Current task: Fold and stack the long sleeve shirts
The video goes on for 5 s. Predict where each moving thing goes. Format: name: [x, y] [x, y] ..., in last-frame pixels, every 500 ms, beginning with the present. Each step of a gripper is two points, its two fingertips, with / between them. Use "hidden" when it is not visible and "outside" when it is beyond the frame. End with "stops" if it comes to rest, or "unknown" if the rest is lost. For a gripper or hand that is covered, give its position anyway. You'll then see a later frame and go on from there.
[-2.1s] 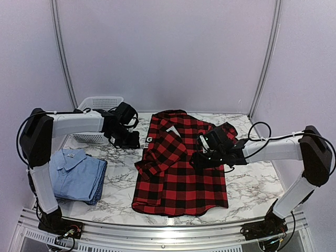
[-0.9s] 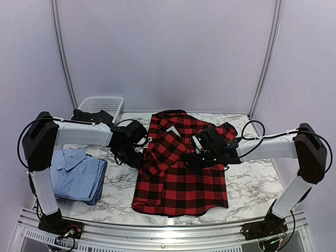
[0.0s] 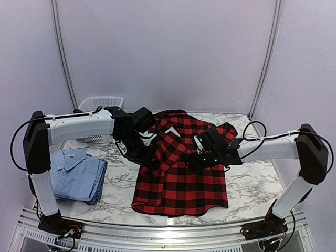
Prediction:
robot's left gripper: [151, 167]/[151, 167] [159, 159]/[159, 159] [141, 184]/[141, 184] [144, 179]/[144, 179] [144, 179]/[144, 179] [145, 180]/[145, 180] [147, 181]/[147, 181] [145, 181]/[145, 181] [141, 178]/[148, 180] [138, 169]/[144, 169] [144, 163]/[148, 163]
robot's right gripper: [186, 163]/[197, 161] [181, 159]/[192, 158] [178, 162]/[189, 160] [162, 174]/[170, 171] [156, 181]/[162, 178] [158, 182]/[158, 182] [157, 190]/[157, 190] [157, 191]/[159, 191] [164, 176]/[170, 176] [160, 135]/[164, 136] [158, 130]/[161, 132]

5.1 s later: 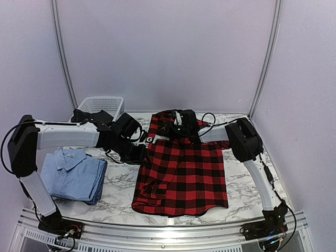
red and black plaid shirt: [182, 166] [182, 166] [182, 167] [182, 167] [182, 167] [179, 169] [176, 171] stops
robot's left gripper: [146, 164]/[150, 163] [152, 176]/[154, 176] [152, 182]/[156, 182] [156, 189]/[159, 189] [155, 188]/[158, 188] [152, 188]/[155, 188] [146, 193]/[149, 193] [144, 194]/[147, 195] stops
robot's right gripper: [160, 129]/[163, 131] [163, 123]/[166, 126] [164, 123]/[167, 125] [165, 121]/[168, 123] [158, 127]/[162, 129] [156, 137]/[159, 139] [154, 137]/[157, 139] [142, 138]/[146, 139] [151, 149]/[154, 151] [162, 152]/[165, 153] [170, 147]/[174, 148]

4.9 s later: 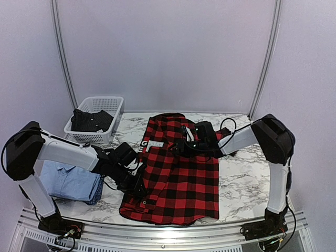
robot's left gripper: [143, 195]/[146, 195] [146, 182]/[151, 183] [150, 173]/[155, 174] [150, 170]/[156, 171] [154, 164]/[160, 164] [163, 159]/[168, 159] [162, 162]/[167, 162] [161, 162]/[166, 162] [160, 163]/[165, 163] [160, 163]/[165, 163] [164, 155]/[172, 155]
robot's right gripper: [169, 149]/[173, 151] [216, 131]/[221, 134] [233, 145]/[240, 149] [231, 150]/[236, 152] [231, 140]/[231, 140] [209, 140]/[209, 140] [210, 149]/[216, 152] [195, 169]/[203, 167] [195, 173]/[202, 172] [201, 167]/[201, 167] [185, 146]/[185, 146]

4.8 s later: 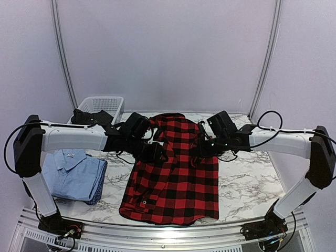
robot's left gripper: [161, 160]/[168, 160] [167, 155]/[177, 156] [172, 148]/[178, 149] [170, 142]/[170, 142] [155, 110]/[155, 110] [145, 100]/[145, 100] [141, 97]/[141, 97] [142, 92]/[142, 92] [151, 87]/[151, 87] stops
robot's right gripper: [194, 153]/[194, 153] [178, 141]/[178, 141] [175, 140]/[175, 140] [190, 133]/[196, 137] [213, 146]/[219, 149] [207, 162]/[214, 164] [202, 172]/[211, 172] [208, 180]/[211, 179] [218, 165]/[223, 166] [216, 188]/[224, 189] [226, 202]/[233, 203]

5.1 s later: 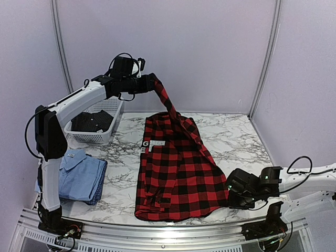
red and black plaid shirt: [175, 167] [175, 167] [172, 165] [169, 163] [168, 163] [168, 162] [168, 164] [168, 164] [168, 166] [169, 168] [169, 169]
robot's left gripper: [152, 85]/[152, 85] [152, 85]/[152, 85] [148, 73]/[148, 73] [140, 71]/[140, 71] [140, 71]/[140, 71] [138, 62]/[138, 62] [138, 76]/[138, 76] [139, 80]/[139, 80] [145, 86]/[145, 86] [165, 117]/[165, 117] [162, 125]/[162, 125]
robot's right gripper: [228, 203]/[234, 204] [229, 201]/[229, 201] [220, 188]/[220, 188] [182, 191]/[182, 191] [178, 194]/[178, 194] [176, 200]/[176, 200] [172, 201]/[172, 201] [168, 199]/[168, 199] [169, 198]/[178, 195] [202, 148]/[212, 150] [203, 146]/[213, 147]

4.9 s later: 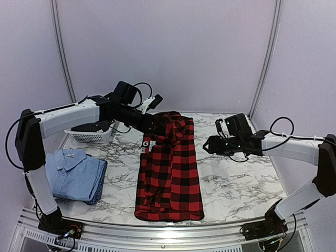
robot's left gripper: [163, 130]/[163, 130] [169, 145]/[169, 145] [174, 165]/[179, 170] [155, 145]/[163, 146] [148, 137]/[156, 136] [152, 138]/[159, 136] [156, 140]/[160, 138] [154, 144]/[159, 142] [156, 144]/[159, 142] [158, 142]/[158, 142] [157, 130]/[157, 130]
robot's right gripper: [204, 146]/[214, 148] [200, 141]/[210, 143] [200, 145]/[210, 147] [193, 156]/[203, 156] [183, 129]/[191, 130] [174, 127]/[181, 127] [175, 124]/[178, 125] [176, 125]/[181, 126] [175, 127]/[178, 128] [178, 124]/[178, 124] [183, 116]/[183, 116]

